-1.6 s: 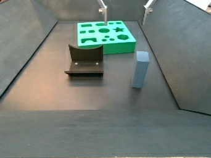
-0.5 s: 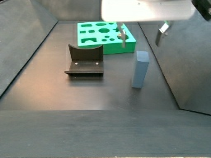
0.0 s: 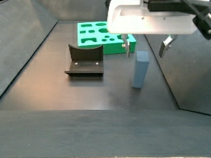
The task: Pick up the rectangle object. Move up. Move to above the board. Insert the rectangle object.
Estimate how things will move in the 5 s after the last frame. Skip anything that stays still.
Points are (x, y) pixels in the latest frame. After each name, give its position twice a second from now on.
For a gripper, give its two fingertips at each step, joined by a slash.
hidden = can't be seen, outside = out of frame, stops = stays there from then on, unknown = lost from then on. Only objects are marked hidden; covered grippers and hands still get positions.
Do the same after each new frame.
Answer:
blue rectangular block: (140, 69) (143, 68) (145, 68) (146, 66) (146, 60) (150, 51) (156, 35) (164, 16) (168, 3) (167, 1) hidden
gripper: (129, 56)/(158, 56) (130, 66)/(158, 67) (138, 68)/(150, 69) (140, 64)/(152, 65) (138, 61)/(151, 61) (141, 48)/(155, 49) (147, 33)/(163, 34) (154, 10)/(173, 11) outside outside outside

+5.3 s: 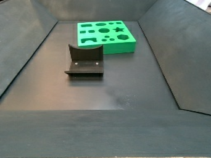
blue rectangular block: hidden hidden hidden hidden hidden hidden hidden (103, 0) (97, 4) (90, 10) (85, 14)
gripper: outside outside outside outside outside outside outside outside outside (89, 7)/(90, 10) (83, 10)/(83, 13)

